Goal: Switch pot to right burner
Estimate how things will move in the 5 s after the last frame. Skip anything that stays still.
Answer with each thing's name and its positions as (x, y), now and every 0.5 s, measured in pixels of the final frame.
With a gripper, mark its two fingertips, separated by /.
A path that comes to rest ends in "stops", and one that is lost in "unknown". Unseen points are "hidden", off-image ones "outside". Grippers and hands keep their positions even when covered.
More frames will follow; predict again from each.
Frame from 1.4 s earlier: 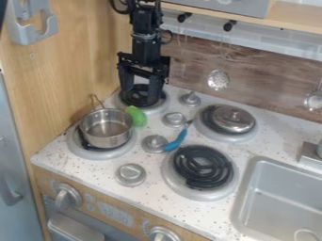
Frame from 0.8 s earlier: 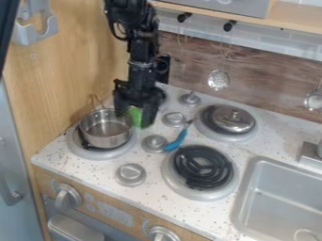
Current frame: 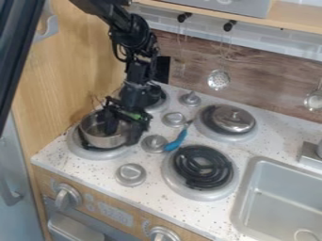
small steel pot: (106, 127) (106, 128) (114, 129) (145, 133) (176, 151) (185, 153) (189, 155) (194, 157) (197, 158) (200, 158) (202, 158)
black robot gripper: (109, 134)/(131, 145) (121, 137)/(127, 142) (131, 133)/(137, 138) (161, 131)/(168, 136) (194, 153)/(202, 159) (205, 163)/(213, 168) (208, 168)/(216, 174) (212, 174)/(220, 180) (210, 157)/(226, 164) (207, 135)/(234, 143) (205, 121)/(238, 131)

